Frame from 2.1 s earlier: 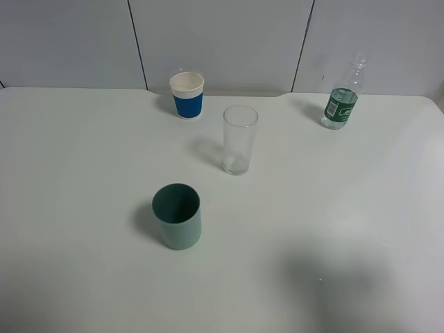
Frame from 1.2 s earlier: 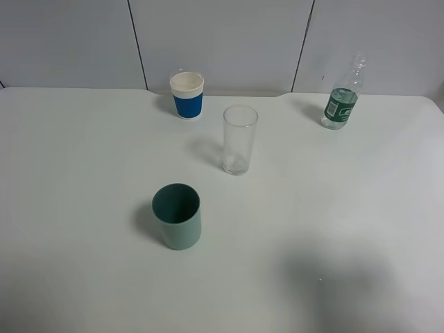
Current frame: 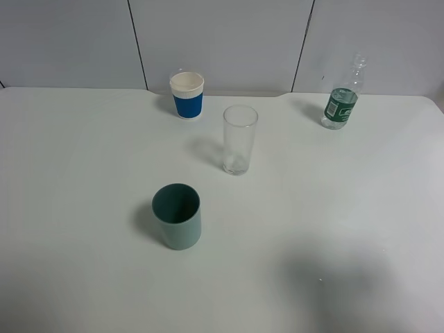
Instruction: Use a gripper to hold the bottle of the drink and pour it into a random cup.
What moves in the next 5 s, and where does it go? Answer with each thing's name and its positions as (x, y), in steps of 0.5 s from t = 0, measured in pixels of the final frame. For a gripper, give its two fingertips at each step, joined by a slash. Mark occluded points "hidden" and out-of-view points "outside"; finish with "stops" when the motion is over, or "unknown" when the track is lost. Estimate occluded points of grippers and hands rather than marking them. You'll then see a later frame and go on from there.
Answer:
black robot gripper: outside outside outside outside (404, 143)/(412, 127) (379, 143)/(393, 120) (362, 144)/(366, 124) (346, 146)/(341, 129) (346, 148)/(339, 129) (354, 132)/(351, 111) (344, 125)/(347, 106)

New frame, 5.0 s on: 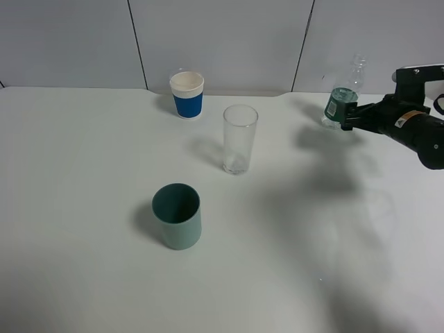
clear plastic bottle with green label: (344, 96) (344, 96) (343, 94) (341, 89) (340, 79) (338, 69) (324, 66) (288, 76) (275, 78) stops
black robot gripper: (343, 125)/(346, 105) (331, 120)/(339, 101) (326, 115)/(336, 99) (323, 108)/(335, 94) (321, 98)/(334, 83) (320, 88)/(333, 73) (306, 87)/(318, 71) (274, 103)/(284, 81) (265, 108)/(276, 79) (269, 105)/(279, 75) (270, 105)/(279, 72)

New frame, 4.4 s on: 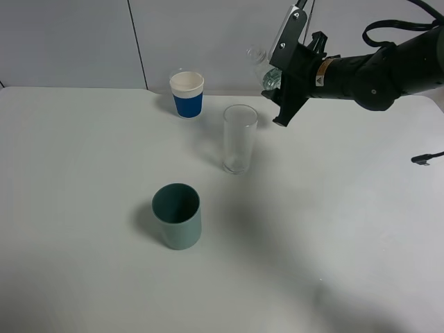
black robot gripper: (268, 105)/(279, 76) (270, 105)/(279, 73) (271, 105)/(279, 70) (272, 105)/(280, 67) (275, 101)/(279, 61) (279, 96)/(277, 56) (282, 92)/(277, 51) (282, 92)/(274, 51) (283, 90)/(272, 51) (286, 88)/(269, 50) (288, 85)/(267, 49)

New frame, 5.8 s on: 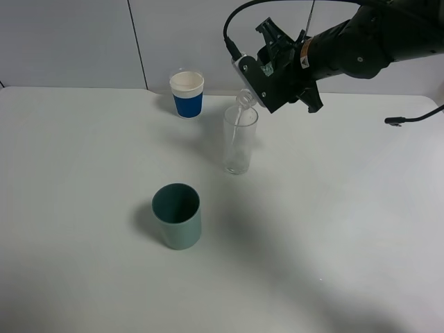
clear plastic bottle with green label: (273, 71) (275, 71) (276, 71) (276, 65) (276, 63) (275, 63) (275, 63) (274, 62) stops
black robot gripper: (290, 84)/(267, 51) (293, 83)/(270, 50) (294, 83)/(271, 50) (294, 76)/(270, 44) (294, 73)/(269, 43) (295, 72)/(269, 43) (295, 72)/(268, 43) (294, 70)/(267, 42) stops

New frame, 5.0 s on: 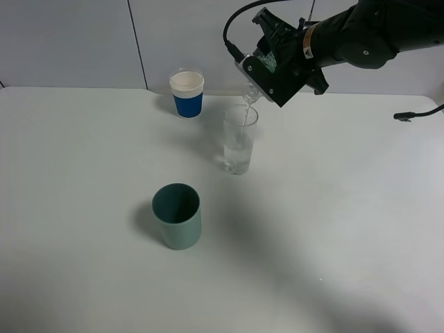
clear plastic bottle with green label: (273, 60) (271, 59) (270, 59) (270, 59) (269, 59) (266, 59) (264, 59) (263, 59) (263, 59) (262, 58) (264, 50)
black robot gripper: (293, 67)/(264, 42) (291, 65)/(262, 40) (291, 64)/(261, 41) (291, 63)/(260, 42) (290, 62)/(259, 42) (288, 60)/(255, 43) (285, 60)/(252, 44) (285, 59)/(251, 44) (283, 60)/(251, 44) (274, 73)/(259, 41) (258, 78)/(268, 45)

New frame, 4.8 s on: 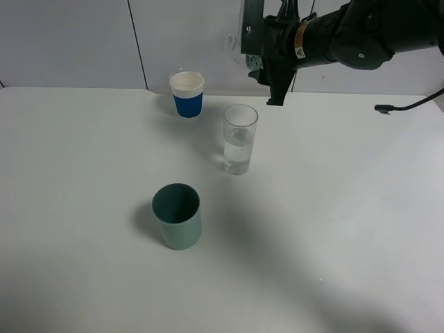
clear plastic bottle with green label: (259, 58) (274, 35) (299, 35) (319, 59) (315, 76) (309, 94) (305, 107) (304, 110) (304, 113) stops
black robot gripper: (260, 81)/(267, 46) (262, 62)/(273, 34) (281, 60)/(292, 35) (298, 90)/(312, 65) (296, 107)/(308, 82) (292, 125)/(302, 99) (290, 138)/(299, 112) (288, 140)/(298, 114) (288, 142)/(298, 117) stops

